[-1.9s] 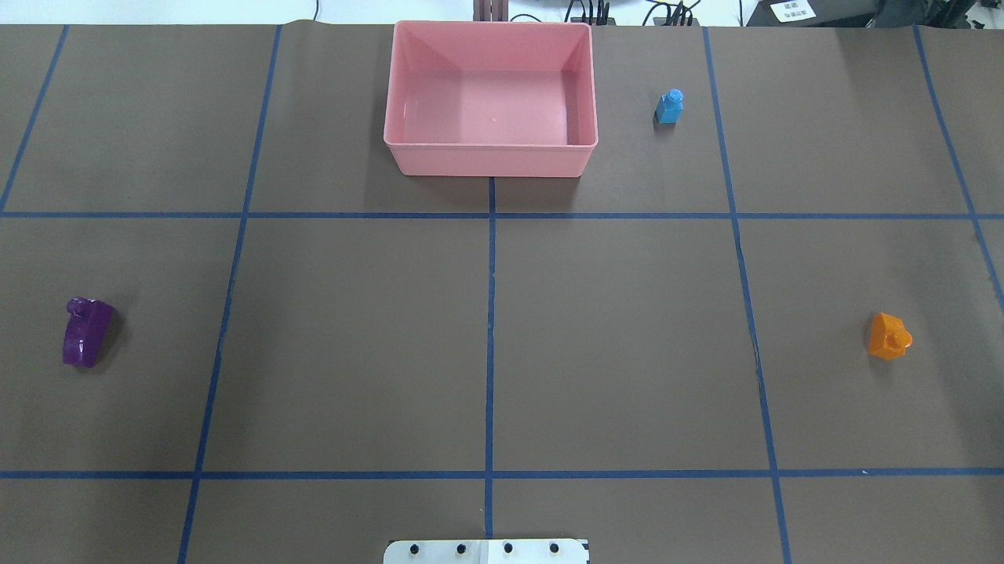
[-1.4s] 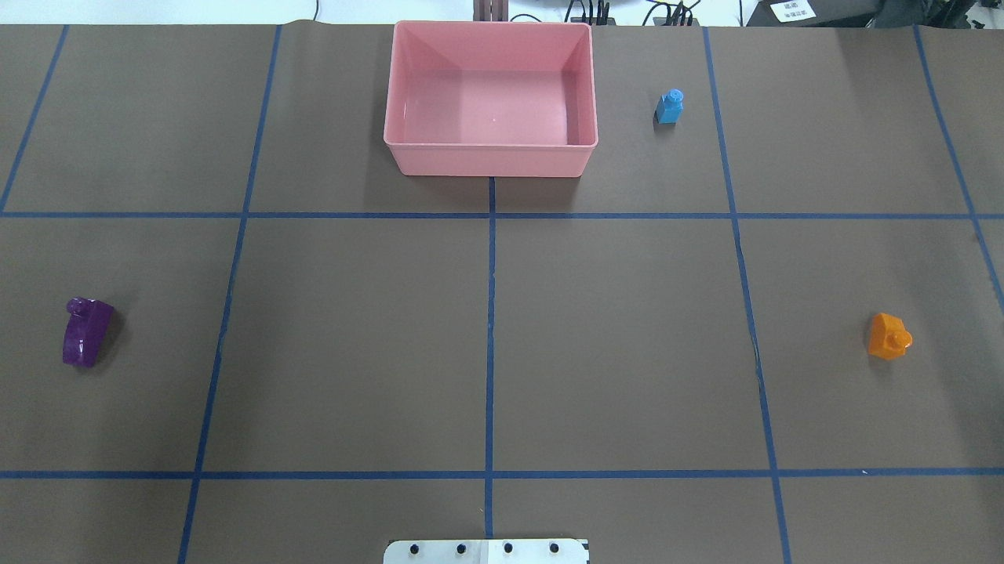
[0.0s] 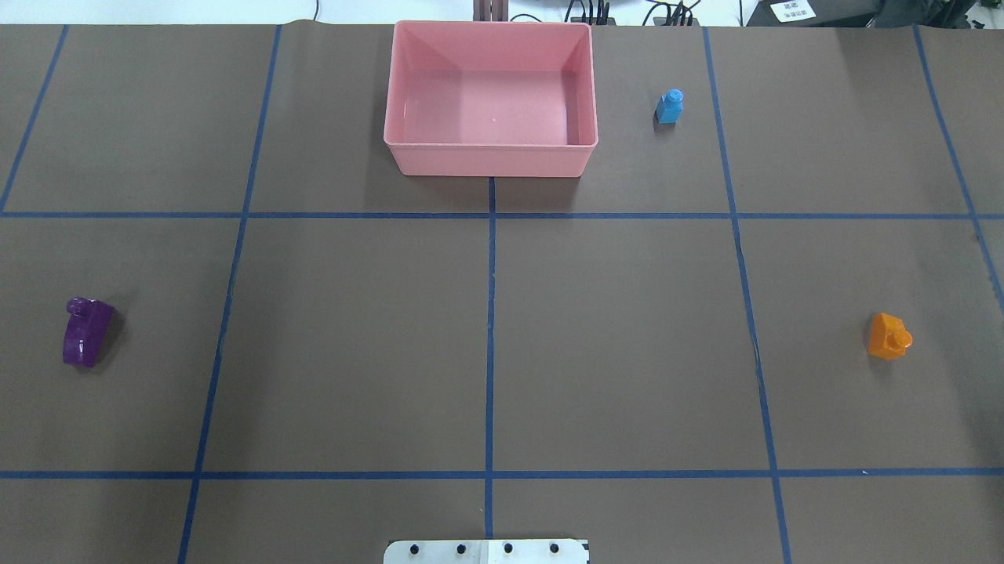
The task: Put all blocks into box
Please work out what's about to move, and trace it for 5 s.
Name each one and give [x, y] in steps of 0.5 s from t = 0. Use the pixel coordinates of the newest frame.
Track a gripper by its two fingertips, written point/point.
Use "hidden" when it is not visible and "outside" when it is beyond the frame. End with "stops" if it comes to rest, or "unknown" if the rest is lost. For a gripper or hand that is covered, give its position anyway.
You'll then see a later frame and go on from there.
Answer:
orange block: [889, 335] [889, 335] [889, 335] [883, 334] [876, 333] [823, 280] [711, 187] [608, 108] [542, 77] [505, 104] [496, 121]
purple block: [86, 332] [86, 332] [86, 332] [86, 332] [86, 332] [86, 332] [86, 332] [86, 332] [86, 332] [86, 332] [131, 314]
robot's left gripper: outside outside outside outside outside outside outside/[57, 310] [26, 316]/[85, 324] [47, 324]/[106, 334] [64, 323]/[109, 331] [114, 314]/[135, 318]
robot's right gripper: outside [960, 300]/outside [889, 316]/[946, 334] [866, 325]/[922, 340] [865, 333]/[895, 341] [809, 273]/[829, 280] [682, 152]/[703, 161] [561, 77]/[581, 86] [514, 75]/[534, 85] [495, 47]/[547, 77] [527, 27]/[579, 60]

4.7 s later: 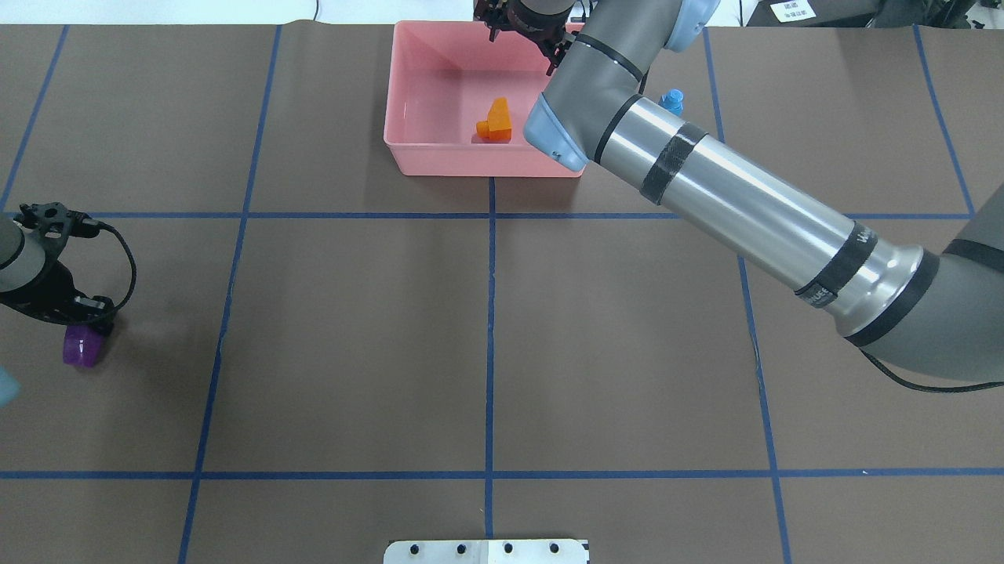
orange block: [496, 121] [496, 121] [496, 121] [496, 121] [496, 121] [515, 122] stops
purple block: [86, 332] [151, 306] [247, 239] [347, 167] [447, 95] [450, 122] hidden hidden hidden [433, 149] [433, 149]
robot's left gripper: [82, 323]/[108, 329] [145, 300]/[165, 303] [280, 216]/[302, 215] [405, 119]/[428, 113] [444, 81]/[467, 74] [438, 72]/[493, 53] [448, 83]/[507, 61] [448, 90]/[509, 67] [437, 98]/[498, 75] [328, 166]/[387, 149] [185, 250]/[249, 255]
robot's right gripper: [498, 37]/[550, 68] [567, 26]/[620, 62] [758, 92]/[813, 117] [946, 186]/outside outside outside outside outside outside outside outside

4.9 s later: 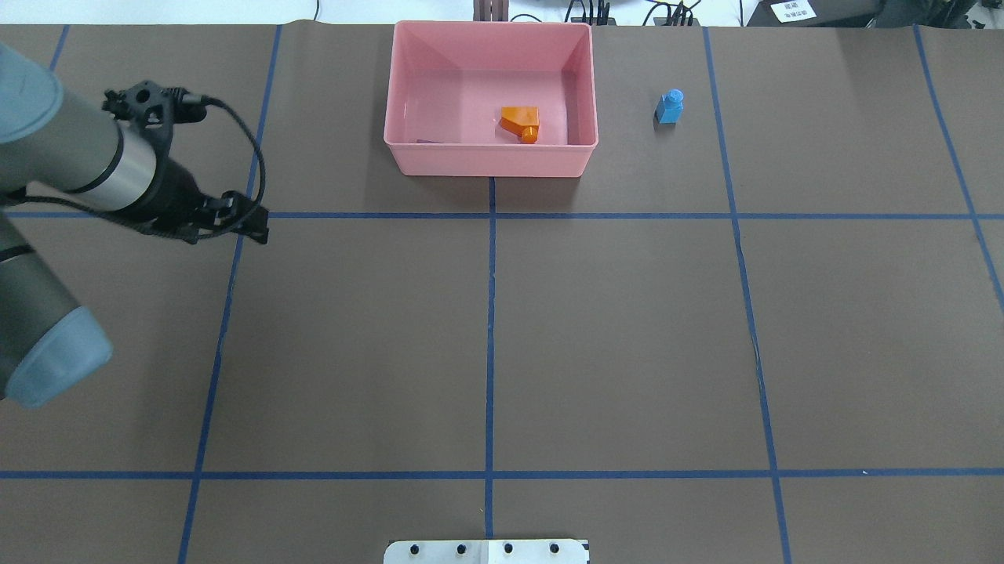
green block: hidden hidden [926, 160] [745, 101] [569, 61] [531, 68] [509, 81] stops
long blue block: hidden hidden hidden hidden hidden hidden hidden hidden hidden [149, 482] [251, 328]
robot's left gripper: [202, 238]/[266, 238] [106, 319]/[165, 346] [49, 430]/[93, 473] [16, 494]/[47, 550] [10, 532]/outside outside outside outside outside [141, 477]/[155, 495] [247, 319]/[264, 333]
robot's right gripper: outside outside [830, 144]/[850, 150] [624, 89]/[645, 98] [532, 66]/[552, 75] [518, 42]/[563, 64] [603, 8]/[656, 33] [644, 51]/[696, 69] [648, 76]/[699, 90] [657, 106]/[706, 118] [658, 117]/[695, 126]

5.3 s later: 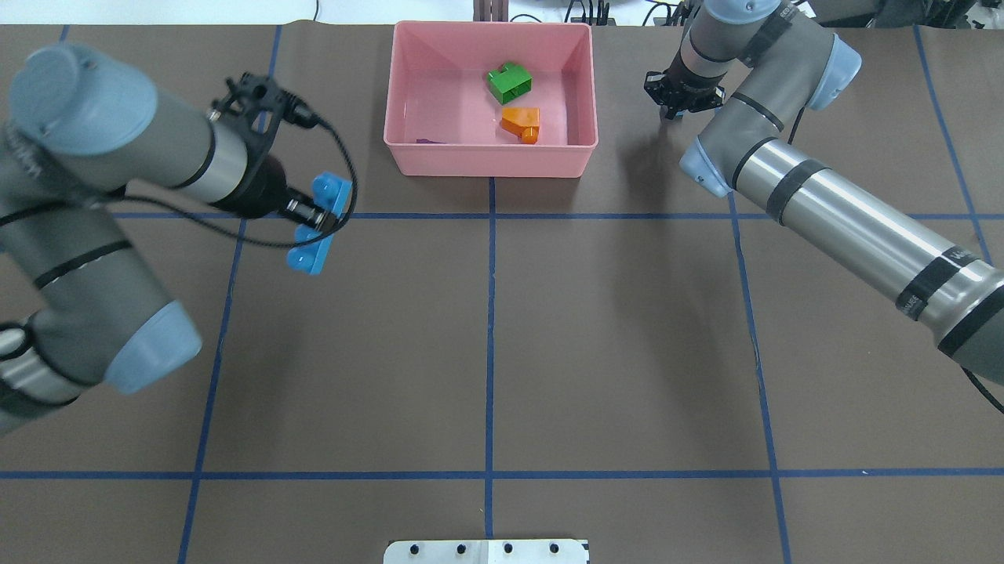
long blue block: [318, 224] [357, 151] [396, 78] [420, 53] [456, 87] [467, 90] [480, 88] stops
small blue block: [671, 103] [673, 101] [674, 98] [675, 97] [675, 97] [658, 68] [631, 21] [563, 53] [531, 112] [535, 144] [535, 144]
robot's left gripper: [313, 215]/[333, 226] [385, 82]/[406, 88] [401, 41]/[422, 46] [418, 6]/[440, 10] outside/[470, 1] outside [262, 26]/[315, 39] [135, 27]/[185, 46] [59, 23]/[112, 38] outside/[20, 72] outside
robot's right gripper: [666, 113]/[673, 115] [671, 82]/[671, 82] [664, 82]/[699, 89] [655, 99]/[704, 107] [664, 106]/[690, 111] [662, 90]/[680, 93] [609, 22]/[628, 27] [526, 27]/[548, 36] [530, 31]/[583, 53] [731, 68]/[795, 84] [1001, 137]/outside

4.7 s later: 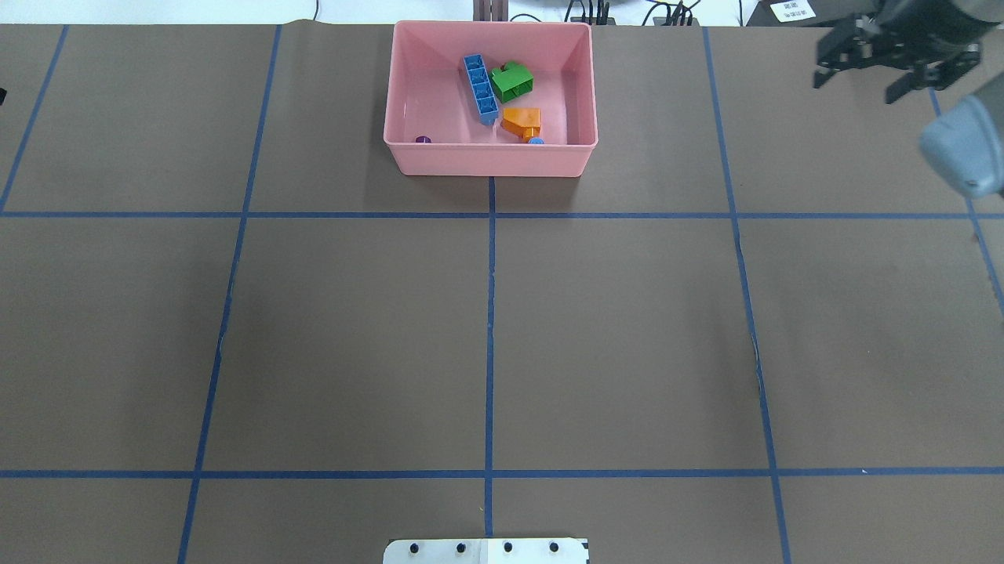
robot's right gripper: [816, 84]/[883, 97] outside outside outside outside outside stops

